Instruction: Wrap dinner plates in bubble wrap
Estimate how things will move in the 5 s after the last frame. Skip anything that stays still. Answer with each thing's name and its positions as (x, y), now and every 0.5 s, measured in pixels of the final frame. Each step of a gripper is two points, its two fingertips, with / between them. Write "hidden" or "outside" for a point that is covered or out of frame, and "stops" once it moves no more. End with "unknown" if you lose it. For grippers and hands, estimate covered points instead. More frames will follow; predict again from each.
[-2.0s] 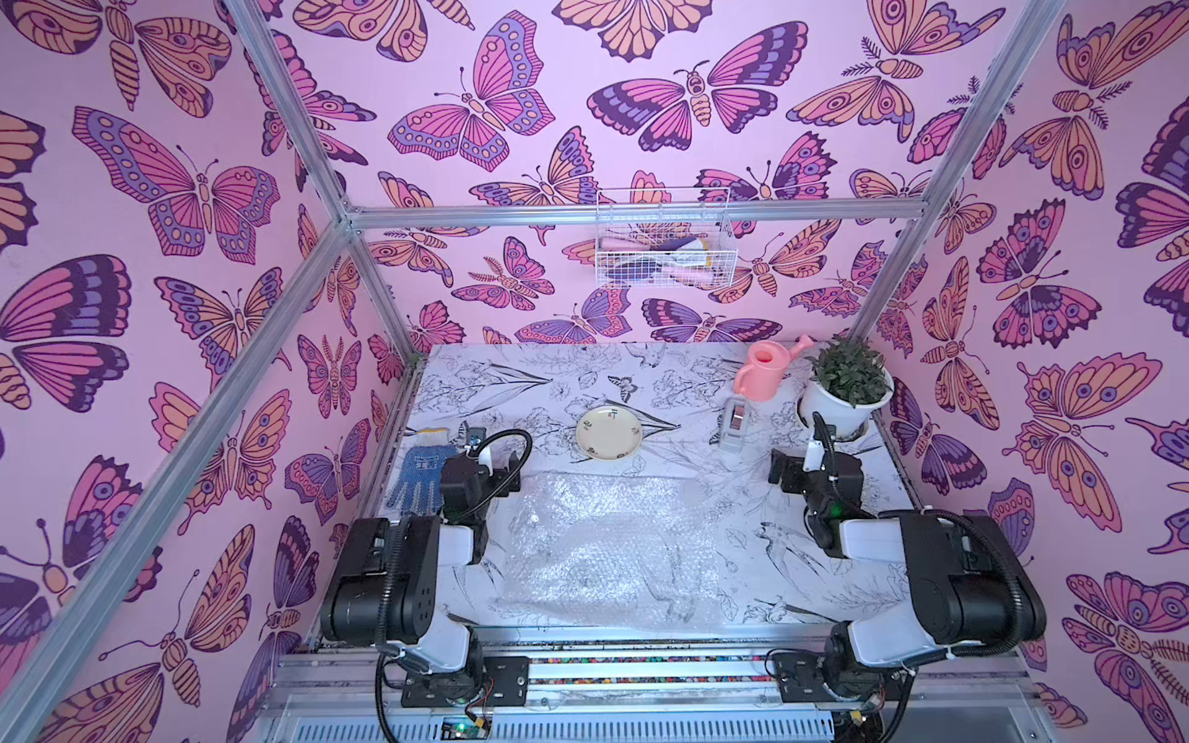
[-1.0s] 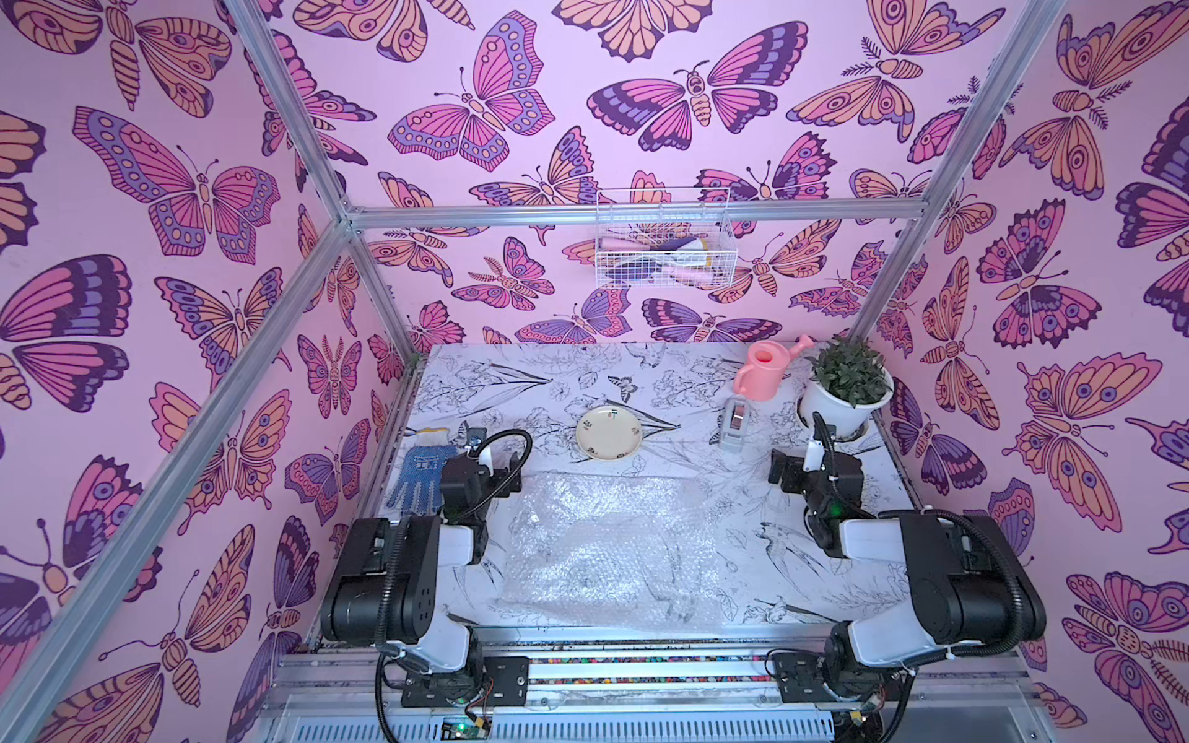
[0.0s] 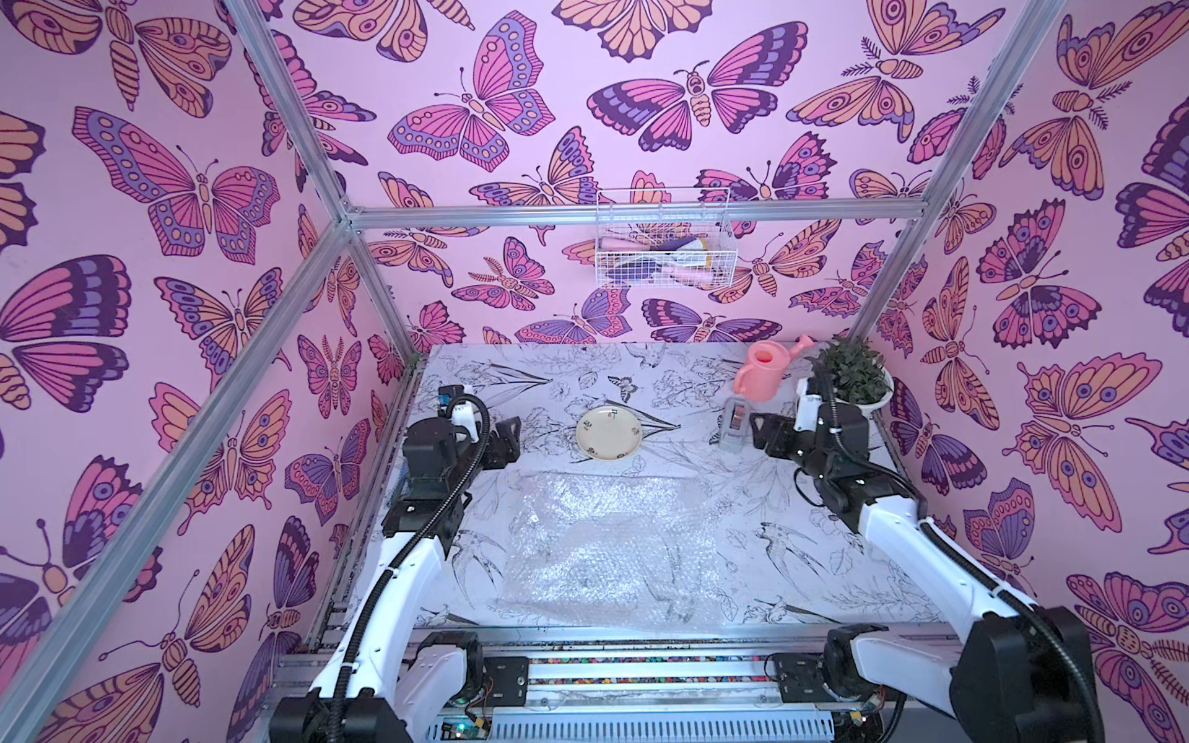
cream dinner plate: (607, 431) (607, 431) (607, 431) (605, 429) (610, 432) (613, 536) (612, 551) (621, 530) (619, 517) (621, 525) (622, 530)
clear bubble wrap sheet: (609, 548) (609, 548) (609, 548) (609, 548) (609, 548) (609, 548) (610, 544) (619, 527) stops
robot's left gripper: (481, 424)/(518, 419) (522, 471)/(551, 465) (525, 475)/(553, 469) (523, 477)/(552, 470) (528, 480)/(555, 473) (524, 489)/(553, 482) (523, 493)/(546, 487) (537, 484)/(553, 480) (560, 518)/(567, 517) (575, 515)/(578, 515) (614, 523)/(614, 523)
robot's right gripper: (752, 416)/(784, 422) (644, 422)/(659, 428) (628, 436)/(637, 443) (630, 438)/(631, 439) (637, 424)/(638, 425) (640, 539)/(641, 539) (643, 550)/(644, 551) (654, 526)/(656, 527) (648, 515)/(650, 515) (649, 525)/(667, 528) (643, 589)/(657, 562)

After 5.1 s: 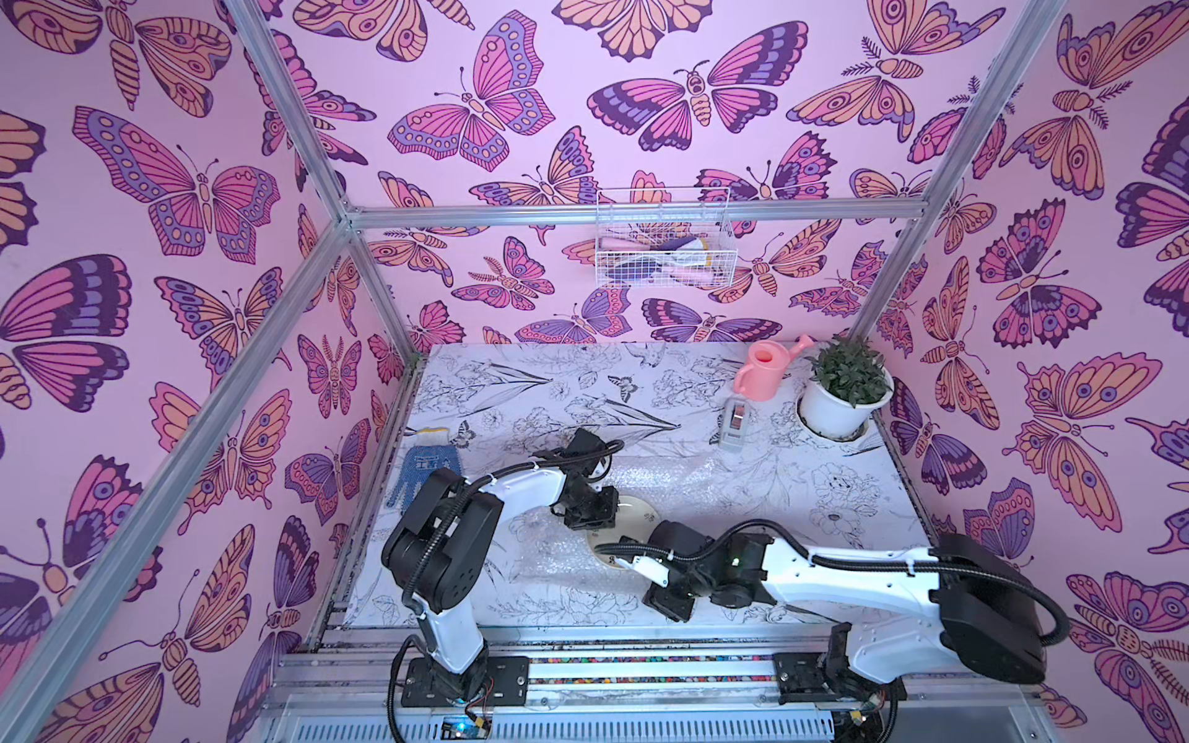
cream dinner plate: (622, 529) (622, 529) (620, 525) (613, 510) (613, 507) (613, 499) stops
clear bubble wrap sheet: (621, 526) (621, 526) (619, 512) (613, 497) (611, 494) (611, 484) (609, 481) stops
robot's left gripper: (614, 525)/(614, 525) (615, 524)/(615, 524) (612, 523)/(612, 523) (592, 501)/(592, 501) (602, 535)/(602, 535) (618, 516)/(618, 516) stops
robot's right gripper: (645, 602)/(655, 572) (654, 584)/(656, 577) (645, 556)/(646, 555) (633, 531)/(633, 531) (628, 528)/(628, 528) (629, 525)/(629, 525) (653, 491)/(671, 492) (696, 521)/(718, 521) (681, 534)/(694, 509) (691, 535)/(695, 524) (699, 493)/(699, 493)

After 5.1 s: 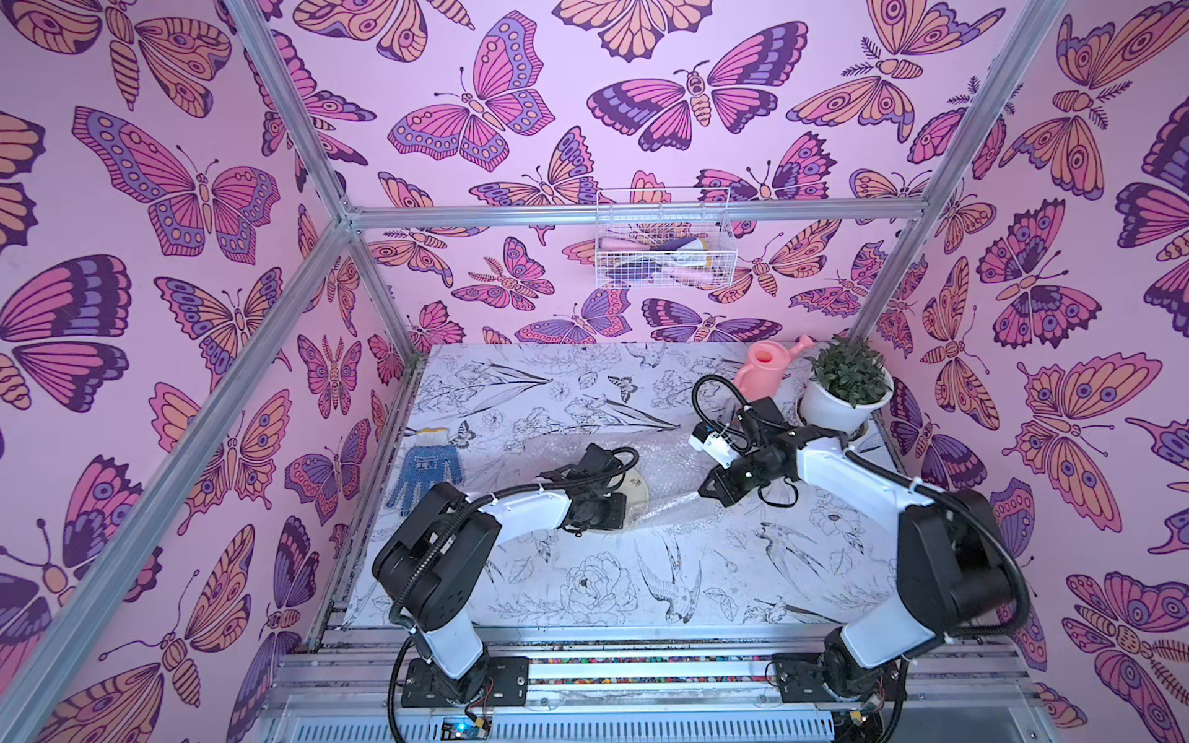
clear bubble wrap sheet: (602, 477) (602, 477) (602, 478) (602, 479) (583, 479) stops
robot's left gripper: (615, 518)/(615, 518) (614, 516)/(614, 516) (614, 517)/(614, 517) (614, 516)/(614, 516) (614, 516)/(615, 516) (606, 518)/(606, 518) (594, 515)/(594, 515) (595, 513)/(596, 513) stops
robot's right gripper: (699, 493)/(700, 492) (710, 503)/(727, 502) (700, 508)/(716, 518) (701, 499)/(701, 499) (644, 480)/(644, 480) (619, 505)/(619, 505) (620, 504)/(620, 504) (597, 513)/(597, 513) (597, 516)/(597, 516) (598, 516)/(599, 516) (626, 461)/(637, 467)

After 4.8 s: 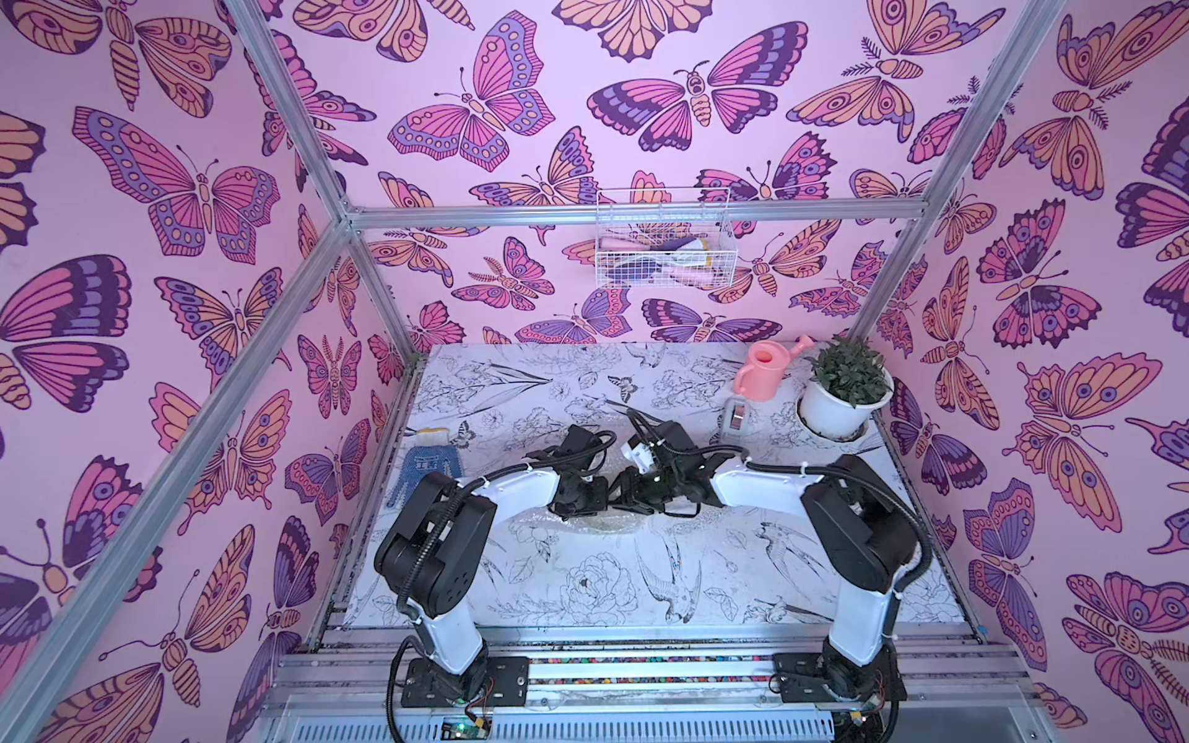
robot's left gripper: (599, 508)/(599, 508) (602, 506)/(602, 506) (603, 505)/(603, 505) (603, 505)/(604, 505) (606, 506)/(607, 506) (589, 504)/(589, 504) (596, 489)/(614, 486) (604, 497)/(611, 495) (610, 494)/(611, 494) (593, 490)/(602, 487) (525, 443)/(546, 434)
robot's right gripper: (601, 500)/(612, 505) (638, 426)/(652, 436) (624, 419)/(626, 421) (616, 432)/(617, 432) (611, 501)/(612, 501) (614, 514)/(614, 514) (614, 513)/(614, 513) (615, 514)/(615, 514) (612, 509)/(616, 510) (613, 520)/(614, 520) (613, 520)/(614, 520)

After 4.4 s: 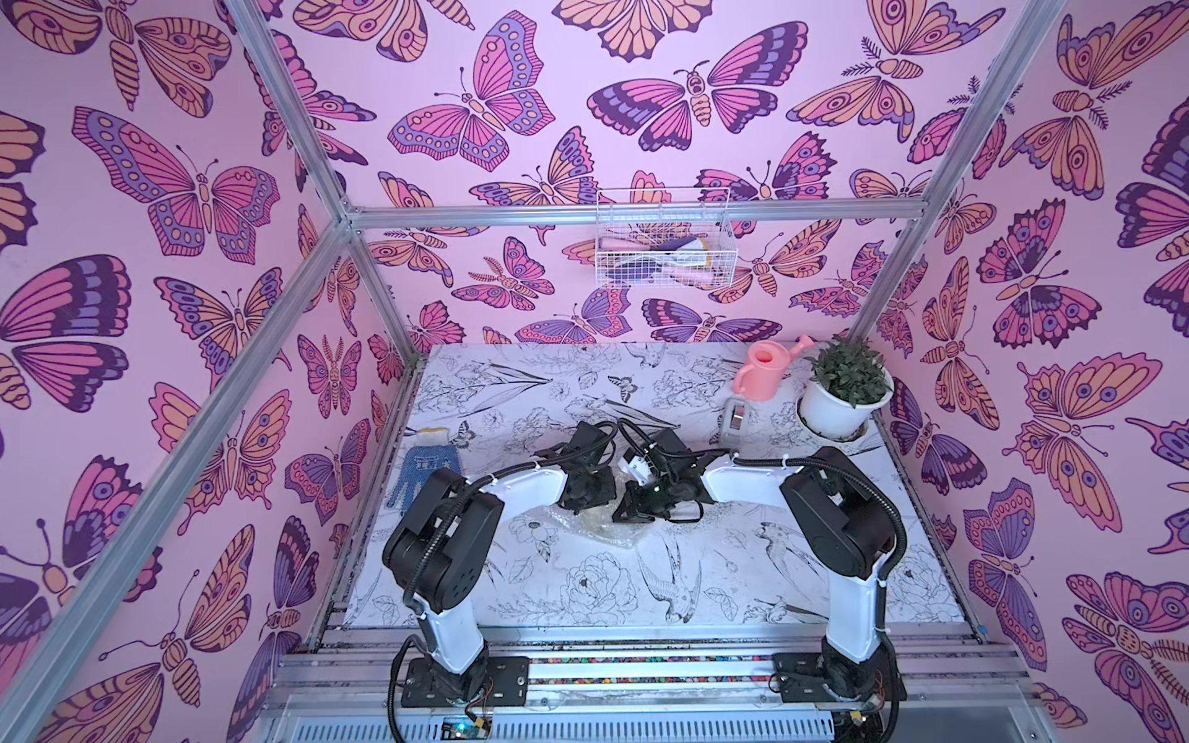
clear bubble wrap sheet: (582, 494) (583, 493) (584, 493) (587, 493) (598, 500) (604, 506) (606, 507) stops
robot's left gripper: (602, 494)/(607, 493) (528, 445)/(547, 437) (536, 447)/(555, 434) (554, 441)/(555, 441) (598, 456)/(598, 456) (618, 507)/(618, 507) (620, 508)/(620, 508) (617, 509)/(618, 509) (633, 517)/(634, 516) (639, 524)/(639, 524) (639, 532)/(639, 532)
robot's right gripper: (613, 520)/(614, 520) (613, 520)/(614, 520) (613, 520)/(613, 520) (613, 520)/(613, 520) (610, 520)/(611, 520) (612, 520)/(612, 520) (625, 511)/(626, 511) (625, 529)/(626, 529) (623, 528)/(623, 528) (634, 527)/(635, 527) (623, 492)/(628, 494)

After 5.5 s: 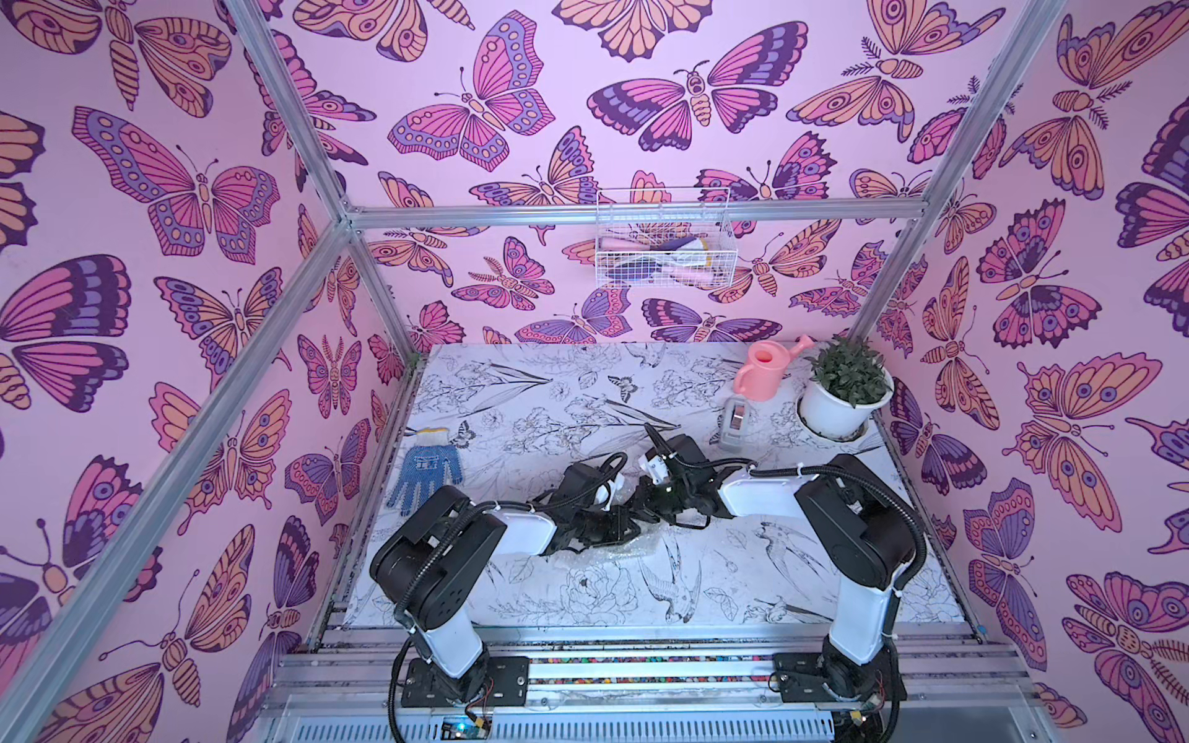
cream dinner plate: (621, 516) (624, 516) (624, 516) (625, 516) (629, 516) (633, 515) (643, 519) (649, 525) stops
clear bubble wrap sheet: (611, 518) (613, 520) (613, 520) (615, 520) (626, 515) (632, 510) (643, 514) (649, 521) (651, 526) stops
robot's left gripper: (639, 532)/(639, 532) (588, 501)/(615, 500) (535, 564)/(565, 558) (569, 562)/(572, 562) (607, 512)/(607, 512) (642, 504)/(642, 504) (656, 510)/(656, 510) (655, 507)/(655, 507) (654, 519)/(655, 519) (662, 529)/(662, 529) (663, 531)/(663, 531)
robot's right gripper: (620, 512)/(620, 512) (625, 513)/(626, 513) (627, 513)/(627, 513) (627, 513)/(627, 513) (626, 514)/(626, 514) (625, 514)/(626, 514) (649, 515)/(649, 515) (647, 495)/(657, 501) (651, 504)/(662, 513) (650, 506)/(661, 516) (663, 512)/(674, 522)

